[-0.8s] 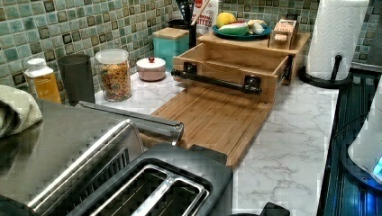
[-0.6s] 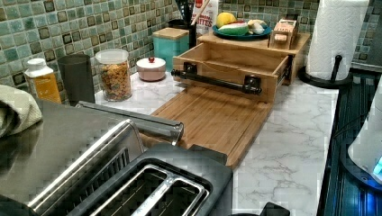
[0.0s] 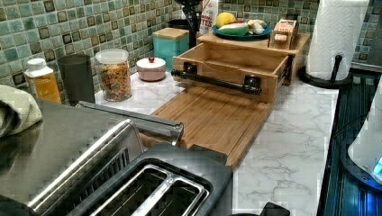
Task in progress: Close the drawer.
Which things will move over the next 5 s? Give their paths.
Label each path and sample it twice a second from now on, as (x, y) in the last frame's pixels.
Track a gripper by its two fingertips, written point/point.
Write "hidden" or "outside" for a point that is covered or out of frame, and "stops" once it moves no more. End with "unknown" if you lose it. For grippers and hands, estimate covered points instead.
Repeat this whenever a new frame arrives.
wooden drawer with black handle: (232, 69) (232, 69) (232, 69) (232, 69) (232, 69) (232, 69) (233, 68) (239, 63) (248, 55) (252, 51) (252, 51)
black robot gripper: (193, 32)/(195, 31) (197, 49)/(199, 47) (202, 65)/(204, 63) (204, 80)/(206, 78) (206, 89)/(207, 88) (209, 92)/(211, 90) (214, 91)/(215, 89) (221, 84)/(223, 82) (233, 74)/(235, 72) (239, 69)/(241, 67) (238, 69)/(240, 67)

